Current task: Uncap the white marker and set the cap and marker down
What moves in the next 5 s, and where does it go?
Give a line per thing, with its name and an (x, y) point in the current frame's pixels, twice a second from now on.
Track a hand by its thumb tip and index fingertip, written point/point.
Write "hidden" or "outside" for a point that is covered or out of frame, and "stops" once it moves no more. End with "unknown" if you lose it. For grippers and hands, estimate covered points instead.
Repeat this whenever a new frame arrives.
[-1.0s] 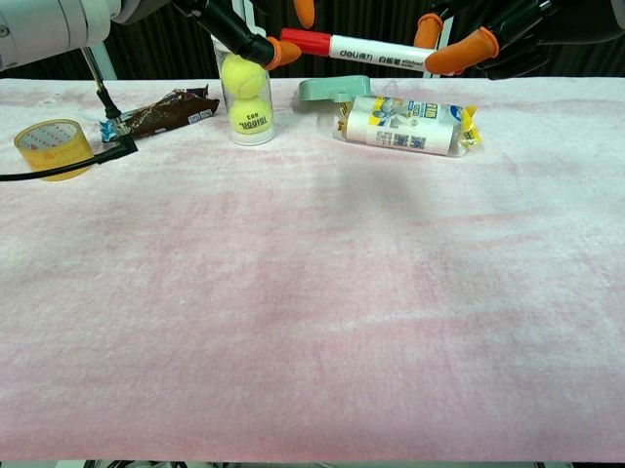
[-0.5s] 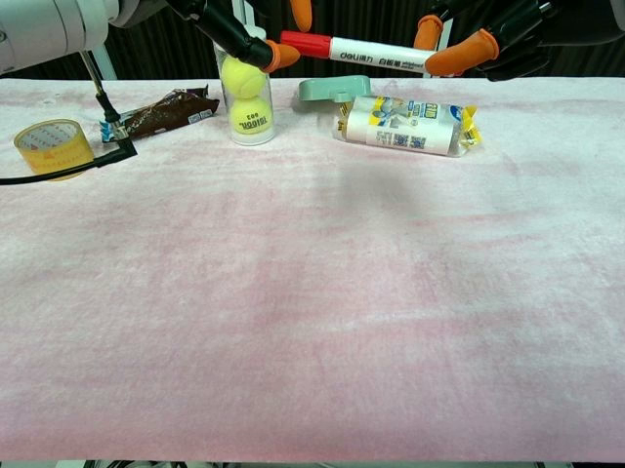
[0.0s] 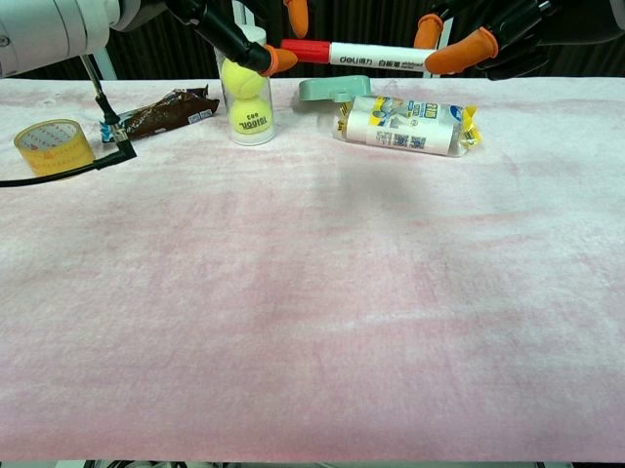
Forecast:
white marker: (383, 57) (385, 56) (389, 53) (402, 55) (427, 62) (444, 93) (445, 145) (439, 173) (439, 176) (436, 191) (419, 217)
red marker cap: (306, 51) (307, 51) (310, 49) (305, 43) (287, 32) (225, 75) (159, 135) (159, 197) (175, 222) stops
left robot hand: (294, 58)/(301, 34) (301, 60)/(307, 39) (304, 57)/(309, 37) (298, 52)/(302, 32) (279, 42)/(284, 21) (218, 85)/(223, 63) (153, 144)/(157, 124) (145, 188)/(151, 169) (157, 202)/(170, 156) (136, 125)/(149, 54) (110, 71)/(120, 0)
right robot hand: (430, 64)/(423, 49) (432, 62)/(425, 47) (436, 60)/(429, 45) (449, 62)/(441, 46) (472, 69)/(465, 54) (489, 101)/(482, 87) (487, 152)/(481, 137) (478, 179)/(473, 165) (476, 182)/(472, 168) (471, 197)/(468, 183) (452, 222)/(450, 209)

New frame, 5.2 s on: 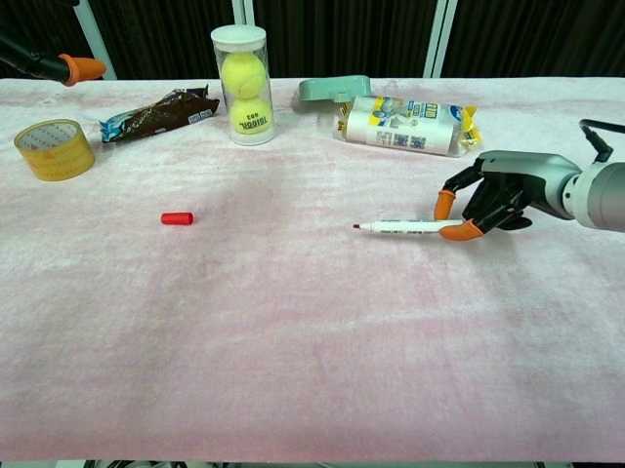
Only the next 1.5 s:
white marker: (410, 227) (413, 248) stops
left robot hand: (103, 68)/(112, 0) (109, 80)/(122, 0) (25, 21)/(31, 0) outside
right robot hand: (442, 232)/(440, 218) (445, 231)/(428, 182) (571, 72)/(562, 35) outside

